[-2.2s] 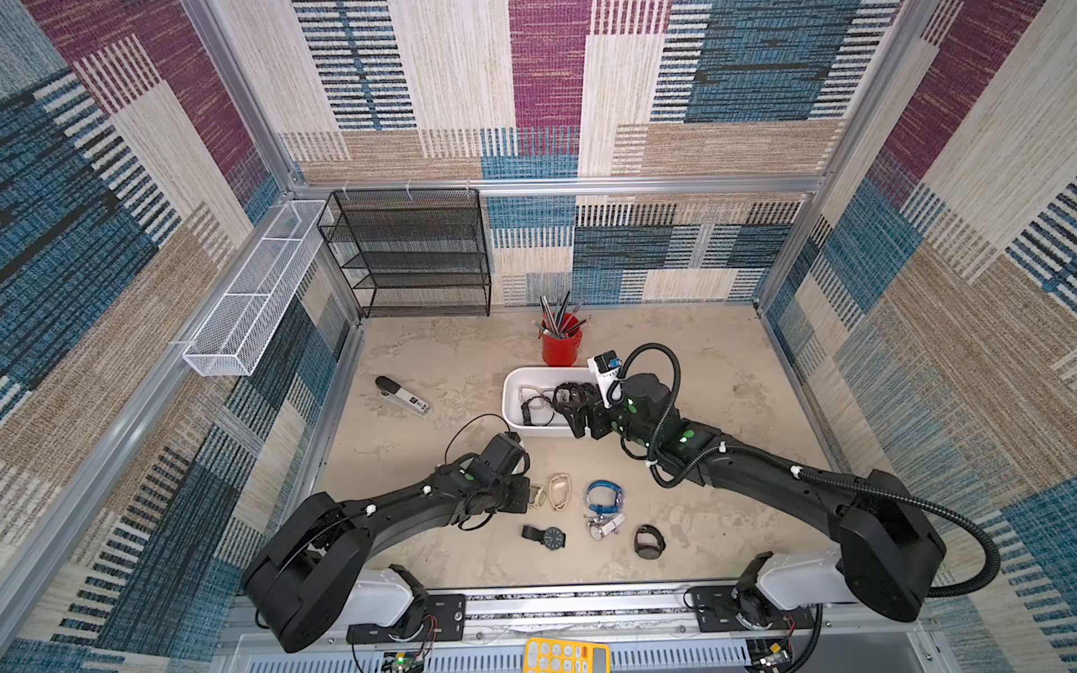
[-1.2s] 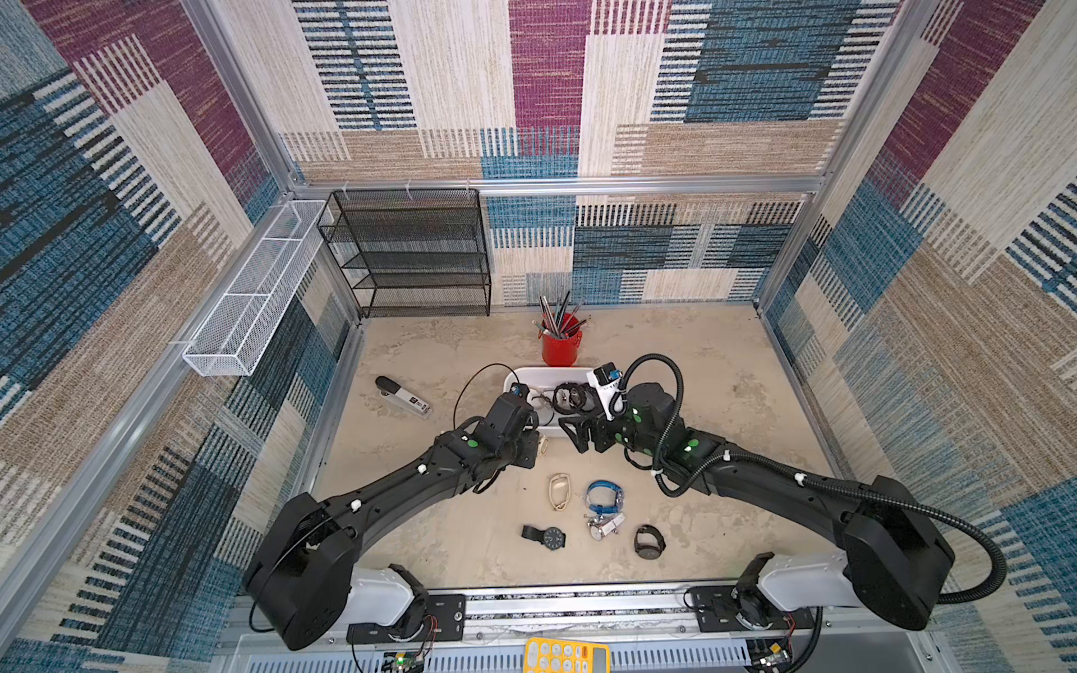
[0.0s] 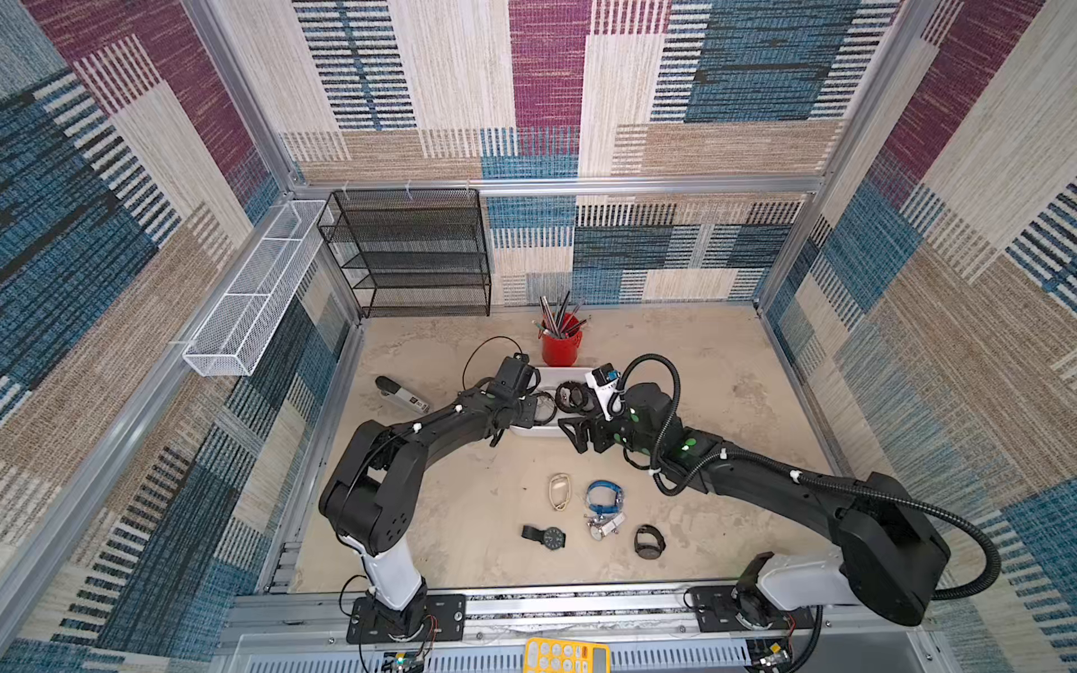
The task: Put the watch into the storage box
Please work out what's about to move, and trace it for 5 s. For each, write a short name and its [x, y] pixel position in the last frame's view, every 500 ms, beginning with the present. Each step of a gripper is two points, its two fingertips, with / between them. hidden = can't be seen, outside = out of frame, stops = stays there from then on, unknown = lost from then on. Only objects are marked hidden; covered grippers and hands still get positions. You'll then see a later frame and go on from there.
beige strap watch: [557, 490] [557, 490] [557, 490] [557, 490] [557, 490] [557, 490] [557, 491] [557, 491] [556, 483] [559, 460] [563, 429]
robot's left gripper: [519, 407]/[521, 407] [505, 404]/[532, 408] [499, 412]/[538, 416] [493, 420]/[533, 425] [487, 434]/[526, 440] [484, 439]/[523, 445] stops
robot's right gripper: [559, 422]/[592, 402] [557, 421]/[590, 401] [557, 422]/[589, 403] [561, 431]/[594, 414] [567, 461]/[590, 451] [566, 476]/[580, 470] [565, 486]/[574, 481] [566, 485]/[567, 484] [563, 477]/[564, 477] [561, 452]/[562, 451] [570, 411]/[571, 411]

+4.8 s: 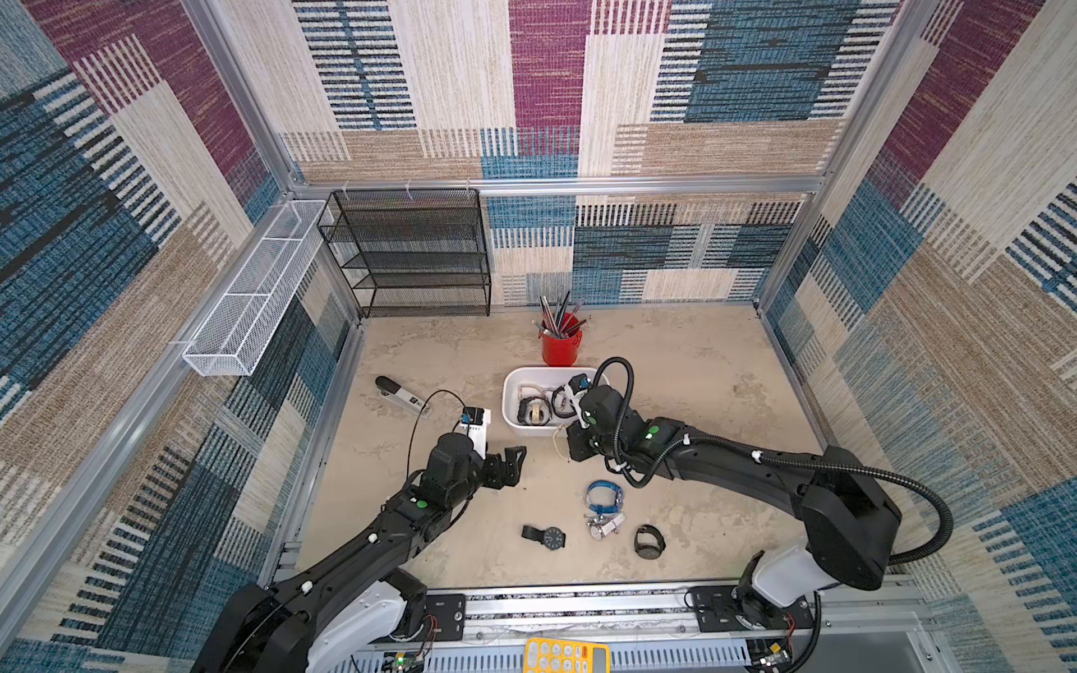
beige strap watch: [564, 442] [562, 413] [559, 402] stops
robot's left gripper: [488, 445]/[525, 450] [491, 443]/[527, 447] [491, 443]/[527, 448] [491, 444]/[526, 448] [491, 443]/[527, 447] [493, 446]/[528, 449] [496, 467]/[528, 469] [499, 507]/[527, 509] [507, 524]/[534, 527] [526, 525]/[540, 528] [539, 511]/[541, 512]
robot's right gripper: [568, 431]/[569, 430] [567, 396]/[568, 396] [560, 392]/[561, 391] [558, 395]/[559, 394] [547, 393]/[574, 383] [561, 419]/[595, 403] stops

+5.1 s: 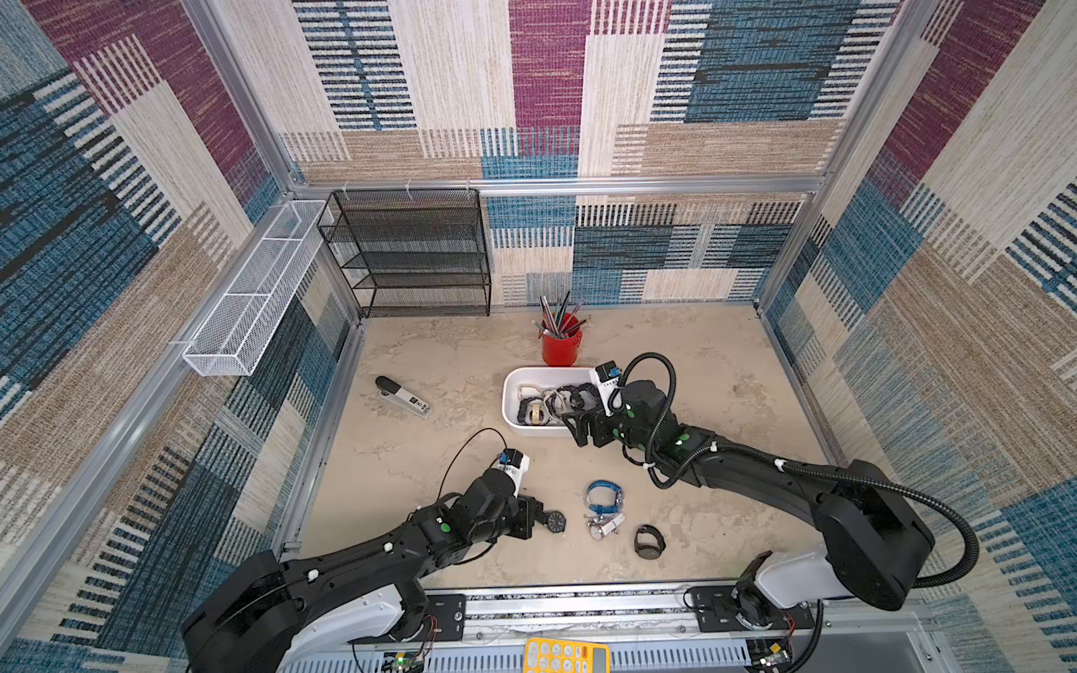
black round-faced watch: [545, 520] [552, 491] [557, 453] [560, 424] [565, 407] [571, 408] [573, 412] stops
robot's left gripper: [540, 507]/[542, 507] [549, 479]/[552, 480] [556, 441]/[559, 441] [557, 413]/[559, 413] [567, 395]/[569, 396] [573, 399]/[575, 399] [570, 402]/[577, 403] [553, 401]/[588, 407] [540, 401]/[576, 408] [501, 423]/[540, 430] [484, 438]/[524, 443]
robot's right gripper: [563, 417]/[597, 402] [571, 426]/[604, 411] [579, 436]/[611, 418] [582, 435]/[614, 416] [583, 434]/[615, 415] [584, 435]/[616, 416] [584, 434]/[617, 416] [585, 434]/[618, 416] [584, 433]/[617, 416] [584, 443]/[616, 432] [574, 470]/[595, 464]

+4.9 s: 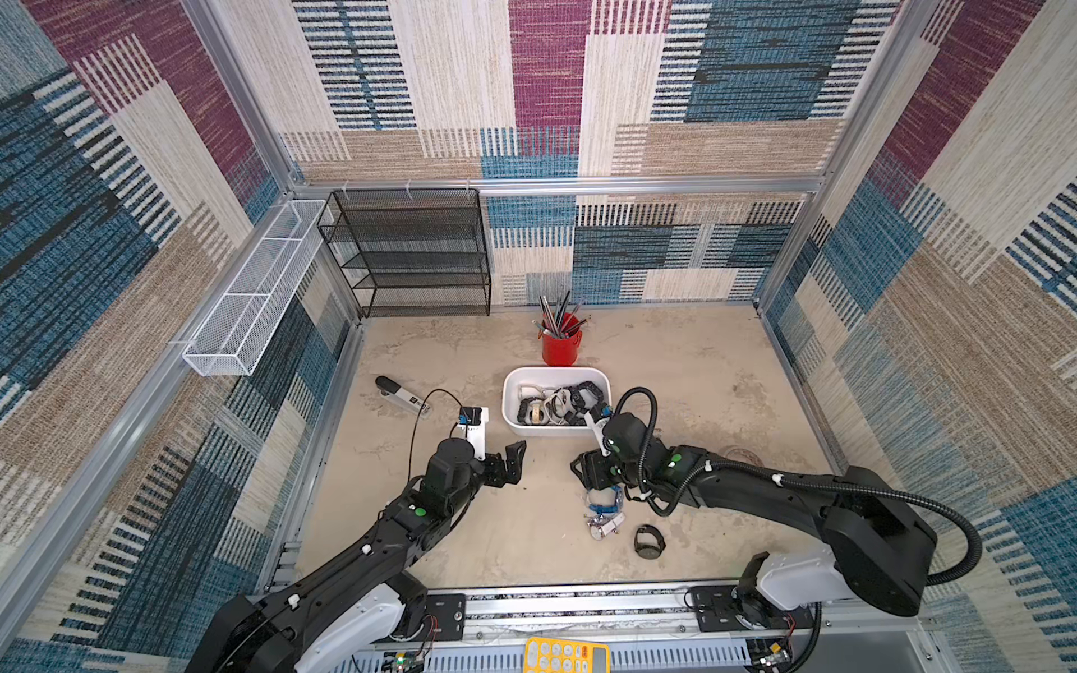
blue watch: [604, 496] [604, 496] hidden hidden hidden hidden hidden hidden [528, 385] stops
robot's left gripper: [484, 439]/[524, 444] [484, 440]/[524, 445] [482, 441]/[523, 446] [482, 441]/[522, 447] [478, 449]/[518, 453] [473, 452]/[514, 456] [470, 454]/[511, 457] [467, 454]/[508, 457] [469, 455]/[510, 458] [490, 453]/[528, 457] [521, 463]/[554, 471]
robot's right gripper: [572, 466]/[597, 458] [579, 488]/[598, 482] [581, 494]/[593, 490] [577, 483]/[579, 483] [555, 443]/[557, 442] [532, 395]/[533, 394] [515, 382]/[516, 381] [509, 385]/[518, 380] [522, 396]/[551, 382] [570, 427]/[606, 413] [604, 468]/[624, 461]

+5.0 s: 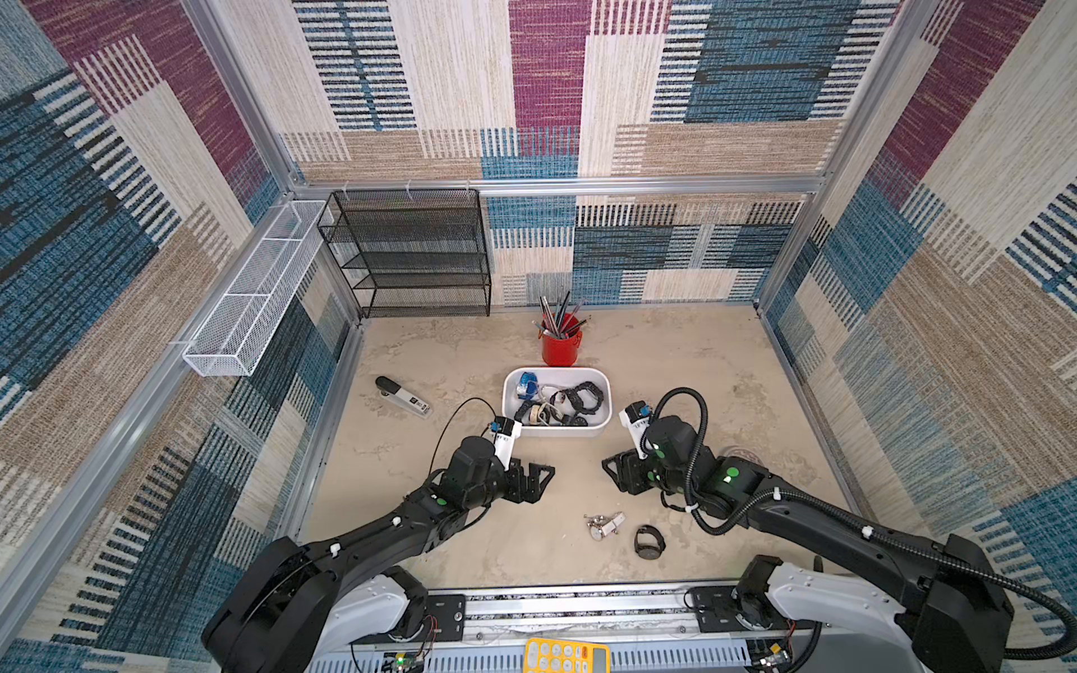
small metal watch: [596, 520] [596, 520] [596, 520] [596, 520] [594, 512] [590, 496] [586, 481] hidden hidden hidden hidden
robot's left gripper: [521, 462]/[553, 471] [524, 462]/[557, 470] [529, 462]/[560, 472] [531, 467]/[562, 477] [530, 467]/[561, 478] [528, 468]/[559, 478] [526, 461]/[557, 472] [497, 446]/[534, 456] [490, 446]/[530, 456] [515, 434]/[552, 447] [523, 432]/[560, 446]
robot's right gripper: [603, 465]/[624, 457] [611, 504]/[621, 500] [612, 521]/[621, 518] [611, 525]/[616, 523] [605, 509]/[606, 509] [597, 486]/[598, 485] [580, 460]/[581, 460] [555, 421]/[556, 420] [561, 392]/[562, 392] [581, 391]/[582, 390] [592, 406]/[593, 406]

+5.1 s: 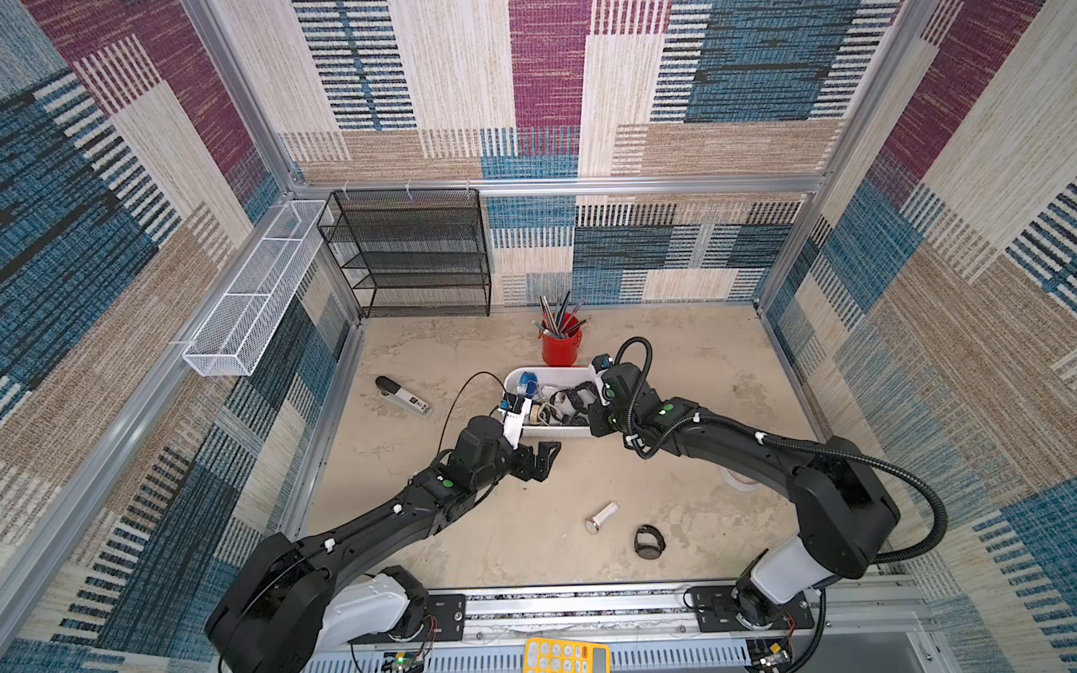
robot's left gripper: [523, 431]/[560, 446] [522, 434]/[558, 448] [526, 447]/[560, 459] [555, 471]/[588, 489] [579, 486]/[608, 506] [593, 500]/[613, 517] [596, 508]/[605, 516] [581, 502]/[589, 508] [559, 468]/[567, 472] [554, 433]/[562, 437] [553, 407]/[561, 411]
robot's right gripper: [592, 409]/[593, 409] [578, 410]/[602, 403] [592, 430]/[629, 418] [600, 429]/[637, 418] [613, 435]/[652, 428] [619, 441]/[658, 437] [619, 443]/[658, 439] [617, 445]/[656, 441] [606, 447]/[641, 438] [587, 460]/[615, 442] [581, 461]/[609, 442]

